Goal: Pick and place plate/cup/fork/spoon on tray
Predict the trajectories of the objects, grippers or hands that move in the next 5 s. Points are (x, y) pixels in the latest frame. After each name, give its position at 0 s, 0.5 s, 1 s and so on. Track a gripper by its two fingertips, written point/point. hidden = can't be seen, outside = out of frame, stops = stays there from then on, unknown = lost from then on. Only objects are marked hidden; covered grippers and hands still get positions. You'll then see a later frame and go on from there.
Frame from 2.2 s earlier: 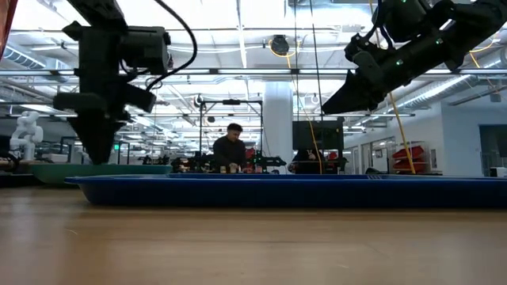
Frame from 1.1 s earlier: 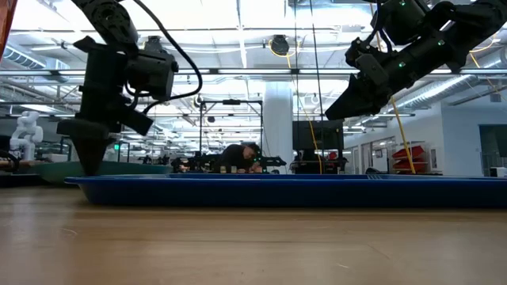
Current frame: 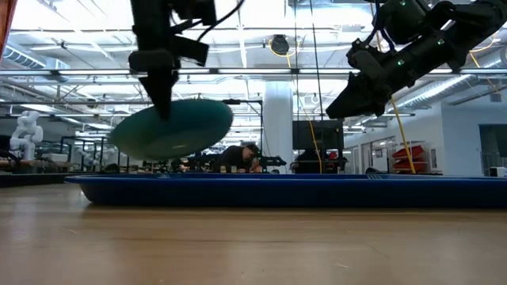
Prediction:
teal plate: (171, 130) (221, 132) (242, 134) (254, 131) (265, 135) (271, 140) (279, 156) (281, 166) stops
robot's left gripper: (167, 120)/(167, 120) (218, 117)/(218, 117) (227, 125)/(227, 126) (243, 116)/(243, 116) (250, 123)/(250, 122) (247, 129)/(247, 129) (254, 127)/(253, 127) (240, 131)/(239, 131) (233, 21)/(233, 14) outside outside
robot's right gripper: (327, 113)/(330, 117) (355, 90)/(359, 95) (369, 85)/(373, 91) (369, 85)/(373, 90) (369, 84)/(373, 90) (371, 87)/(374, 93) stops

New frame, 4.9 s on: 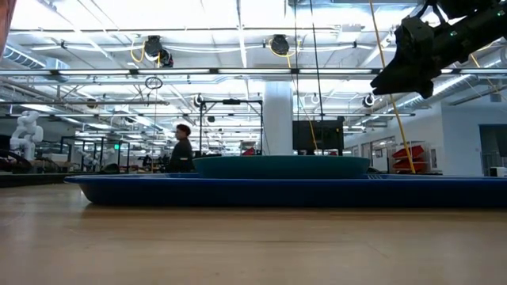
orange translucent cup: (2, 32) (2, 32) (2, 32) (2, 32) (2, 33) (8, 63) (45, 88) (121, 82) (196, 75) (195, 103) (195, 123)
robot's left gripper: outside outside outside outside (21, 24)/outside (33, 27)/(32, 26) (51, 15)/(50, 13) (161, 40)/(161, 40) (182, 57)/(182, 57) (183, 83)/(183, 83) (185, 102)/(186, 102)

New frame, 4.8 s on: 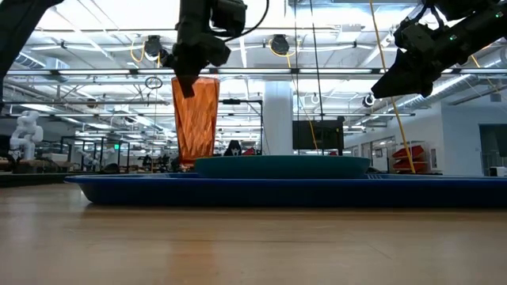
orange translucent cup: (196, 121) (195, 127) (196, 132) (196, 137) stops
robot's left gripper: (185, 97)/(185, 97) (185, 103)/(185, 102) (187, 106)/(188, 106) (188, 120)/(189, 120) (187, 122)/(189, 121) (187, 119)/(189, 118) (187, 120)/(191, 118) (184, 119)/(189, 116) (206, 60)/(212, 51) (161, 15)/(165, 5) (103, 78)/(98, 73)
robot's right gripper: (373, 92)/(375, 96) (373, 92)/(375, 97) (373, 92)/(375, 97) (373, 92)/(375, 96) (373, 92)/(375, 96) (373, 92)/(375, 96) (373, 92)/(375, 96) (373, 92)/(375, 97) (373, 92)/(375, 97) (371, 102)/(373, 107) (357, 61)/(354, 69)

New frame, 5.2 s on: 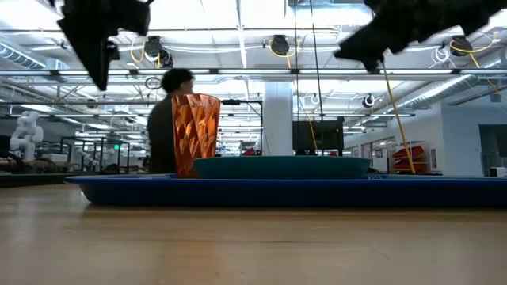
robot's left gripper: (104, 91)/(100, 84) (91, 126)/(87, 122) (57, 150)/(48, 149) (47, 150)/(37, 149) (44, 149)/(33, 149) stops
robot's right gripper: (339, 46)/(335, 55) (317, 71)/(311, 75) (320, 135)/(313, 137) (324, 161)/(316, 162) (310, 158)/(304, 157) (304, 152)/(298, 154) (299, 152)/(294, 153) (301, 157)/(296, 159) (303, 156)/(298, 159) (294, 147)/(289, 153) (314, 118)/(314, 116)

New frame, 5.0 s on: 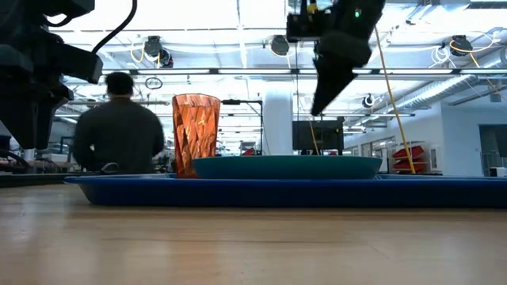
robot's left gripper: (42, 149)/(30, 149) (44, 149)/(32, 148) (44, 149)/(33, 148) (46, 148)/(35, 148) (46, 149)/(35, 148) (44, 149)/(33, 148) outside outside outside outside outside
robot's right gripper: (314, 118)/(314, 116) (340, 155)/(341, 152) (336, 162)/(339, 160) (329, 165)/(331, 165) (330, 165)/(333, 166) (328, 164)/(331, 163) (323, 137)/(327, 137) (324, 101)/(327, 102) (311, 72)/(312, 76) (292, 42)/(293, 46) (297, 52)/(297, 55)

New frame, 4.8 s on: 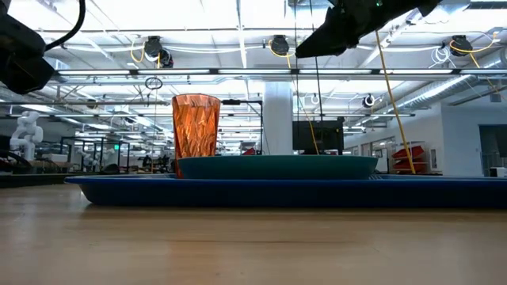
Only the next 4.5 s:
robot's right gripper: (297, 52)/(297, 55) (292, 42)/(293, 46) stops

